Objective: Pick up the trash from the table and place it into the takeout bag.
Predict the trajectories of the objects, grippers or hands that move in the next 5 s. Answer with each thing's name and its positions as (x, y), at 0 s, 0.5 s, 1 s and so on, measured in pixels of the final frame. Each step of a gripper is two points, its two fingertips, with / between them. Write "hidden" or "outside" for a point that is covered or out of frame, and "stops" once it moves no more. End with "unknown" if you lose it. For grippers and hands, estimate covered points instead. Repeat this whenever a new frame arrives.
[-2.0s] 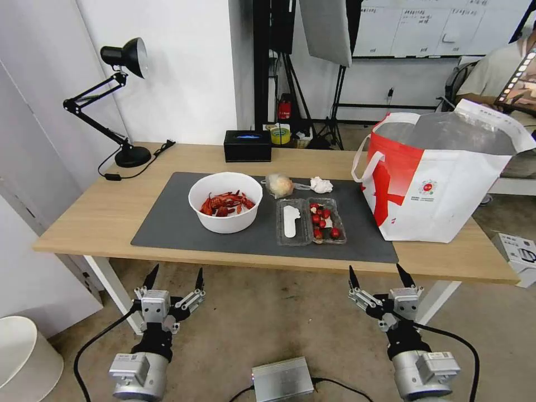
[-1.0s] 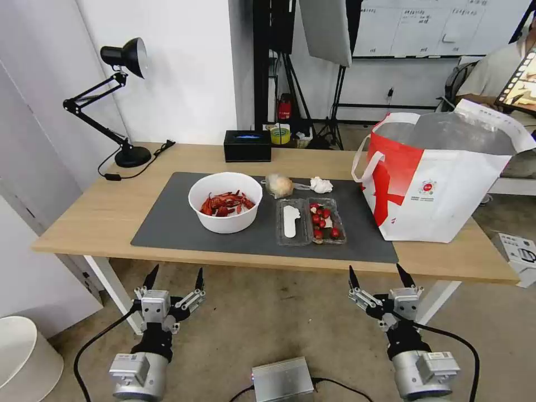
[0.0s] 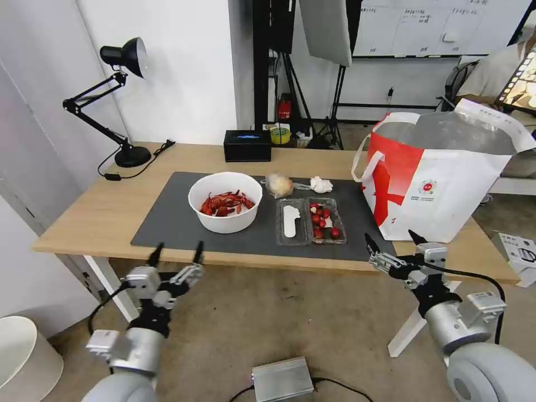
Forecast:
robot's left gripper: (165, 246)/(206, 244) (205, 251)/(239, 249) (237, 246)/(266, 242) (271, 243)/(298, 232) (297, 250)/(325, 239) (300, 243)/(327, 234) (312, 248)/(337, 236) (309, 253)/(333, 237) (305, 247)/(328, 229) (299, 245)/(322, 228) (291, 240)/(311, 227)
robot's right gripper: (409, 233)/(366, 236) (403, 234)/(362, 239) (411, 235)/(369, 239) (458, 231)/(412, 232) (455, 232)/(410, 232) (456, 234)/(411, 234) (456, 236)/(410, 235) stops

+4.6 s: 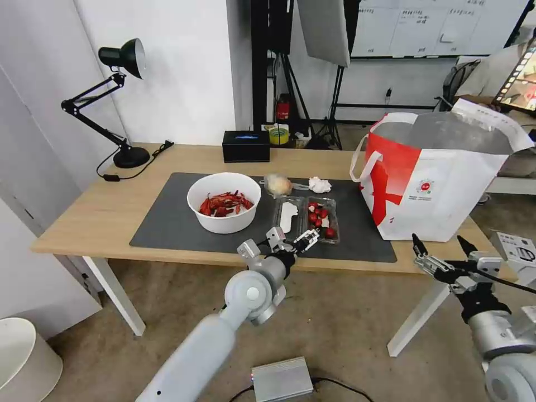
clear plastic cherry tomato box: (307, 219) (307, 217) (306, 214) (315, 213) (319, 213) stops
robot's left gripper: (298, 244)/(321, 227) (291, 239)/(310, 226) (292, 234)/(311, 221) (295, 225)/(315, 214) (301, 220)/(322, 212) (318, 219)/(341, 213) (313, 222)/(336, 220) (313, 221)/(327, 221) (317, 223)/(317, 223) stops
robot's right gripper: (458, 239)/(414, 237) (455, 239)/(412, 237) (450, 239)/(409, 238) (448, 240)/(409, 239) (438, 242)/(402, 238) (420, 240)/(391, 232) (398, 230)/(376, 216) (380, 223)/(363, 206) (365, 216)/(348, 198) (358, 223)/(342, 203) (351, 222)/(334, 203)

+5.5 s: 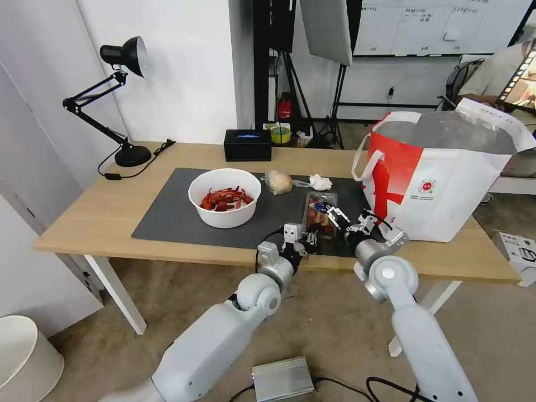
clear plastic cherry tomato box: (320, 215) (318, 215) (312, 214) (310, 214) (310, 213) (309, 213) (311, 214) (313, 216) (316, 211) (322, 193) (329, 171)
robot's left gripper: (320, 224)/(320, 224) (319, 226)/(319, 226) (320, 226)/(320, 226) (320, 228)/(320, 228) (320, 229)/(321, 229) (320, 228)/(320, 228) (316, 219)/(316, 219) (304, 211)/(304, 211) (295, 211)/(295, 211) (275, 213)/(275, 213) (255, 212)/(255, 212)
robot's right gripper: (341, 222)/(324, 203) (334, 221)/(319, 201) (324, 222)/(309, 203) (320, 224)/(307, 208) (313, 223)/(309, 219) (313, 219)/(312, 219) (313, 214)/(313, 214) (319, 216)/(319, 216) (321, 212)/(321, 212) (322, 197)/(322, 197) (330, 173)/(330, 172)

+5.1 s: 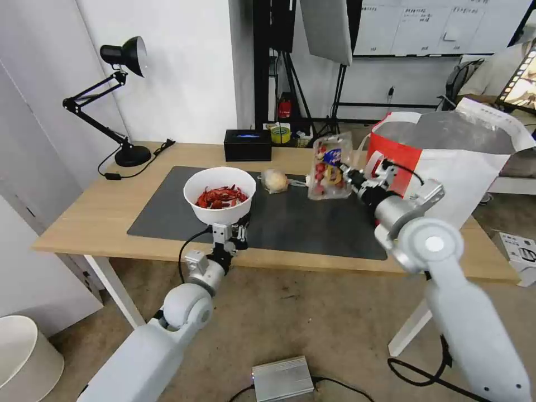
clear plastic cherry tomato box: (330, 167) (368, 138) (415, 118) (452, 111) (474, 111) (465, 125) (451, 139) hidden hidden hidden hidden
robot's left gripper: (250, 213)/(250, 213) (236, 218)/(242, 219) (211, 219)/(237, 224) (194, 222)/(228, 227) (191, 223)/(225, 228) (187, 225)/(220, 229) (186, 226)/(220, 230) (187, 225)/(221, 229) (187, 226)/(221, 230) (182, 230)/(217, 233) (179, 234)/(215, 238)
robot's right gripper: (336, 165)/(336, 165) (377, 131)/(377, 131) (424, 116)/(424, 115) (473, 106)/(473, 106) (493, 96)/(493, 96) (475, 125)/(475, 124) (471, 131)/(470, 122) (474, 137)/(471, 106) (466, 134)/(457, 102) (452, 112)/(430, 98) (420, 162)/(387, 162)

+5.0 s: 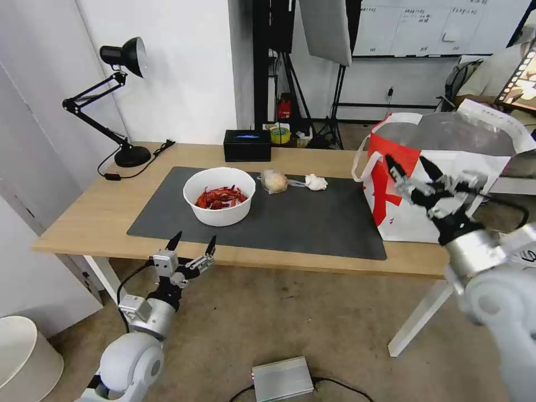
robot's left gripper: (179, 234)/(215, 238) (174, 239)/(211, 242) (170, 239)/(207, 242) (172, 243)/(208, 245) (170, 243)/(206, 245) (170, 243)/(206, 245) (171, 244)/(207, 246) (180, 248)/(216, 250) (176, 244)/(213, 247) (170, 244)/(207, 246) (168, 245)/(205, 247)
robot's right gripper: (420, 162)/(387, 162) (435, 193)/(391, 194) (423, 231)/(381, 229) (402, 254)/(362, 253) (396, 254)/(354, 254) (395, 255)/(353, 256) (390, 240)/(348, 241) (385, 227)/(347, 226) (368, 201)/(335, 199) (358, 183)/(326, 180) (351, 167)/(321, 162)

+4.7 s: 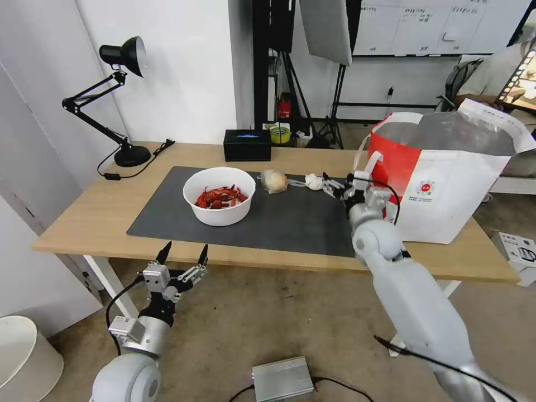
crumpled white tissue: (316, 182) (316, 182) (316, 182) (316, 182) (316, 182) (316, 182) (317, 181) (317, 180) (318, 175) (316, 158) (313, 137)
robot's right gripper: (355, 178)/(324, 174) (345, 169)/(315, 164) (336, 171)/(307, 166) (338, 168)/(310, 163) (335, 176)/(308, 172) (335, 182)/(308, 177) (329, 183)/(312, 180) (319, 182)/(317, 181) (318, 176)/(318, 176) (319, 160)/(319, 160) (315, 141)/(315, 141)

